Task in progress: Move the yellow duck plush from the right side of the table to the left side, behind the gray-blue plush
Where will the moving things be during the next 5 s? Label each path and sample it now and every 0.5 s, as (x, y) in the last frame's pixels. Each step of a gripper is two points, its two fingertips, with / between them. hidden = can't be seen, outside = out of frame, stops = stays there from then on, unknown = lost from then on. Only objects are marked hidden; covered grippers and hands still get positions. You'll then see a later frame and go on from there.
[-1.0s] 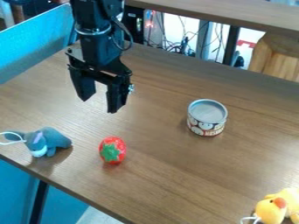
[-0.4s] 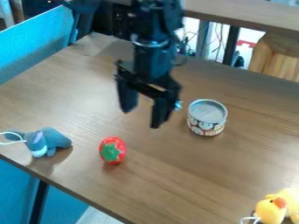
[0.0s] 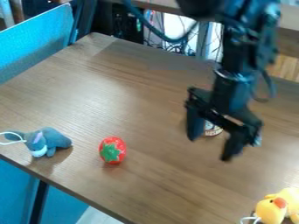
yellow duck plush: (282, 207) (282, 207) (284, 212) (244, 187) (173, 138) (80, 115) (0, 117) hidden (0, 116) (4, 117) (10, 119)
black robot gripper: (192, 141)/(224, 161) (260, 183)/(290, 212) (274, 203)/(297, 222) (235, 184)/(254, 197) (169, 140)/(184, 151) (78, 117)/(90, 126) (0, 115)/(6, 122) outside (0, 116)/(6, 123) (7, 96)/(20, 105) (18, 62)/(44, 75)

